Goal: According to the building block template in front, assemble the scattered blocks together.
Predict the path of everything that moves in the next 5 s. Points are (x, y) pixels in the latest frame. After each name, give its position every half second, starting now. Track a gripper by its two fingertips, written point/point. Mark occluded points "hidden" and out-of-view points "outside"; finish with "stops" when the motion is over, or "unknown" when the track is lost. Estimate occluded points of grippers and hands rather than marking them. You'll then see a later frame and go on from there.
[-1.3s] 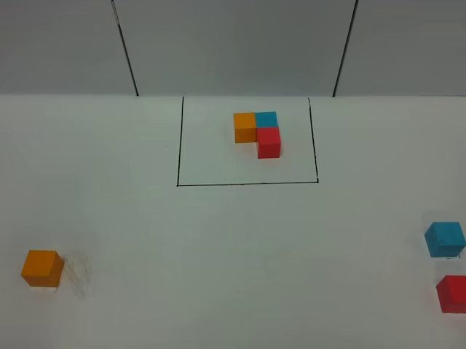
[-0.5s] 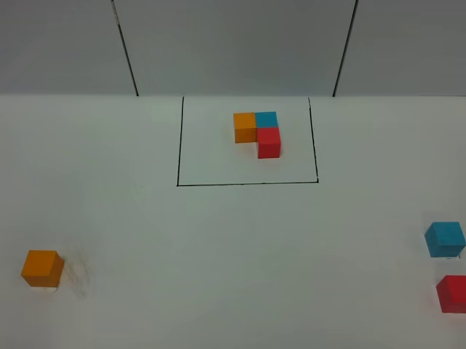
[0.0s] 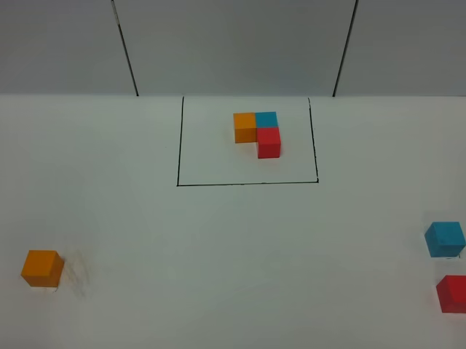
orange cube: (43, 268) (43, 268) (43, 268) (43, 268) (43, 268) (65, 249) (141, 222) (211, 216) (230, 225) (230, 232) (230, 232)
left gripper: outside outside outside (52, 249)/(0, 257) (59, 265)/(12, 272) (79, 251)/(46, 255) (145, 231)/(135, 218) (210, 230)/(211, 206) (232, 239)/(233, 216) (232, 249)/(233, 219) (199, 212)/(205, 188)

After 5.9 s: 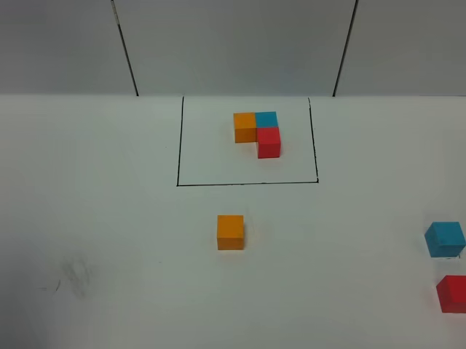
right gripper: outside outside outside outside outside outside outside outside outside (449, 205)/(465, 207) (432, 218)/(465, 220)

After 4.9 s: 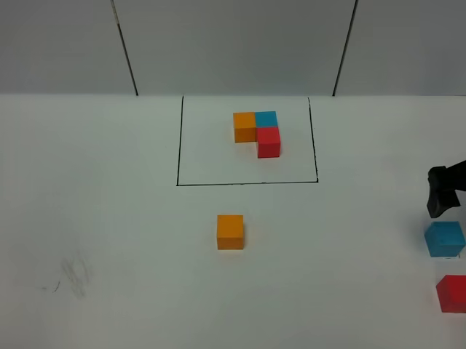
blue cube: (445, 239) (445, 239) (445, 239) (445, 239) (444, 237) (345, 206) (298, 211) (271, 216) (262, 221) (258, 223) (258, 229)
right gripper: (434, 216)/(465, 217) (424, 229)/(465, 231) (420, 241)/(465, 242) (420, 248)/(465, 247) (432, 248)/(457, 232) (345, 221)/(350, 198) (299, 226)/(301, 202) (273, 231)/(272, 207) (264, 236)/(264, 211) (261, 239)/(260, 214) (262, 244)/(260, 219)

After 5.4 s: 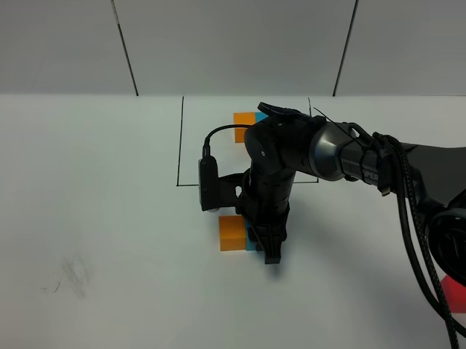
red cube: (457, 294) (457, 294) (457, 294) (457, 294) (457, 294) (457, 294) (457, 294) (457, 294) (434, 292) (393, 288) (352, 285)
right gripper: (262, 248)/(261, 223) (264, 246)/(264, 222) (273, 234)/(285, 203) (321, 208)/(371, 175) (414, 225)/(465, 218) (445, 263)/(465, 263) (436, 286)/(465, 286) (436, 297)/(465, 297) (416, 298)/(445, 298) (375, 294)/(407, 295) (335, 289)/(369, 292)

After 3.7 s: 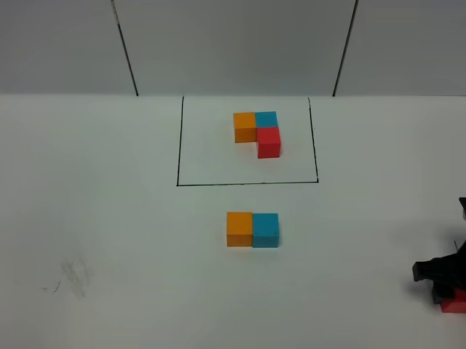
red cube: (457, 294) (416, 290) (375, 287) (334, 283) (283, 277) (265, 273) (268, 266) (265, 262) (264, 260) (264, 258) (265, 252)
right gripper: (438, 301)/(465, 300) (398, 296)/(428, 296) (357, 291)/(390, 293) (317, 287)/(352, 290) (266, 282)/(300, 282) (248, 278)/(282, 278) (252, 271)/(284, 271) (249, 267)/(281, 267) (248, 265)/(280, 265) (248, 263)/(280, 263) (249, 257)/(281, 257)

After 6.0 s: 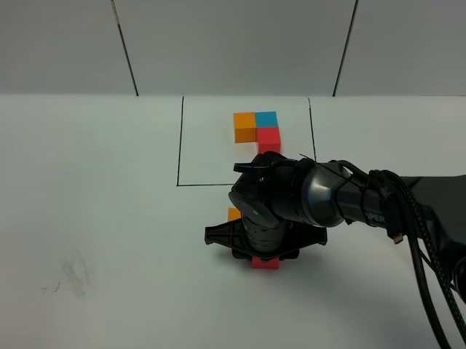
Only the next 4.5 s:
right gripper: (250, 257)/(281, 257) (235, 249)/(298, 246) (247, 181)/(338, 163) (278, 102)/(379, 67) outside outside outside outside outside outside

